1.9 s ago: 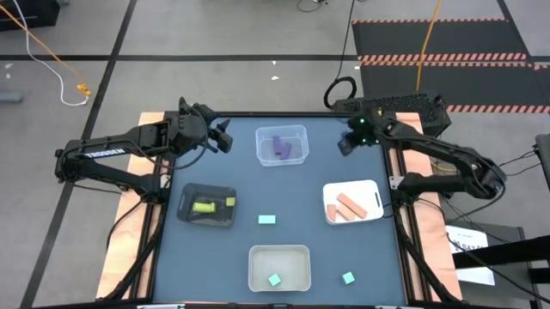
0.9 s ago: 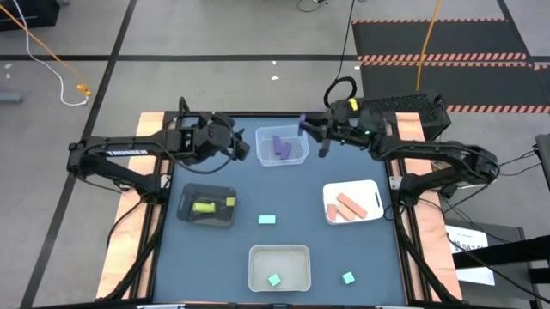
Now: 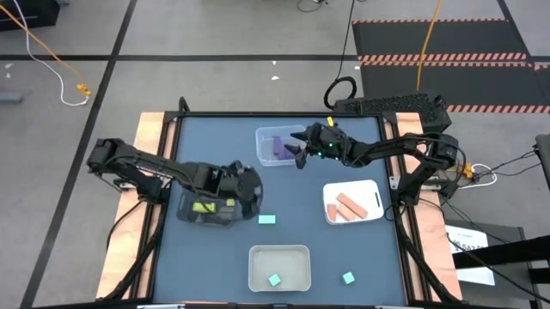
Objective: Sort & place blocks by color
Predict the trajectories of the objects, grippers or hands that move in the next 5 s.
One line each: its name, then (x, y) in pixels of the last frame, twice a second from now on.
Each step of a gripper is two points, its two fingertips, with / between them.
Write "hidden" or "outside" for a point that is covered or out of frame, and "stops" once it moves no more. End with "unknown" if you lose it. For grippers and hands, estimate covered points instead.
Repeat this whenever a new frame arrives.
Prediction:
long mint green block: (266, 220) (266, 220) hidden hidden hidden hidden (288, 190) (285, 218) (286, 256) (284, 265) (290, 264)
robot's left gripper: (258, 183)/(262, 193) (263, 207)/(262, 217) (269, 215)/(269, 226) (269, 214)/(269, 229) (268, 215)/(268, 221) (277, 193)/(278, 200) (291, 184)/(291, 194) (285, 215)/(284, 225) (290, 255)/(290, 262) (282, 262)/(286, 272) (292, 267)/(293, 279)
robot's right gripper: (284, 144)/(290, 135) (285, 151)/(291, 138) (288, 157)/(294, 143) (288, 157)/(294, 144) (290, 158)/(295, 146) (291, 160)/(296, 147) (289, 164)/(295, 151) (286, 197)/(287, 183) (306, 255)/(300, 241) (329, 290)/(321, 276) (335, 298)/(327, 285)

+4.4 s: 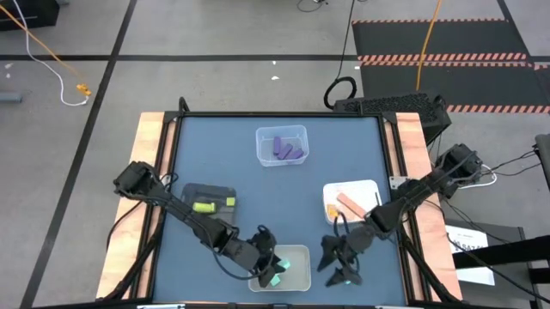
long mint green block: (283, 265) (289, 264) (295, 263) stops
mint green cube: (348, 278) (348, 278) (348, 278) (348, 278) (347, 278) (344, 281) (333, 267) (321, 239) (311, 233) (299, 253) (285, 264)
robot's left gripper: (282, 263)/(285, 271) (289, 265)/(291, 277) (295, 269)/(294, 282) (296, 265)/(295, 279) (296, 264)/(296, 278) (296, 264)/(296, 278) (295, 267)/(294, 282) (298, 251)/(298, 267) (299, 250)/(299, 267) (293, 234)/(297, 250) (266, 215)/(273, 231)
robot's right gripper: (324, 285)/(317, 271) (332, 297)/(322, 284) (354, 295)/(351, 282) (355, 292)/(346, 277) (351, 288)/(342, 274) (348, 284)/(345, 278) (334, 278)/(330, 270) (320, 235)/(318, 226) (317, 232)/(314, 223) (300, 259)/(297, 251) (285, 265)/(284, 258)

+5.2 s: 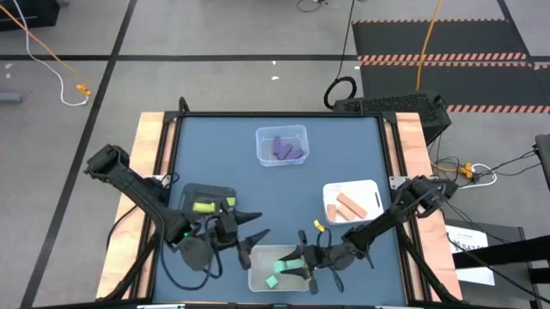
long mint green block: (294, 264) (281, 258) stops
mint green cube: (279, 266) (262, 258) (261, 256) stops
mint green cube: (272, 282) (276, 274) (274, 271) stops
light grey tray: (278, 268) (268, 253) stops
robot's left gripper: (263, 214)/(270, 230) (264, 217)/(270, 233) (260, 212)/(267, 229) (223, 182)/(229, 198) (201, 167)/(209, 179) (209, 180)/(217, 190) (231, 197)/(234, 210) (223, 179)/(224, 191) (220, 173)/(223, 184) stops
robot's right gripper: (280, 269)/(278, 262) (280, 273)/(278, 252) (300, 262)/(296, 238) (324, 224)/(324, 203) (335, 214)/(335, 195) stops

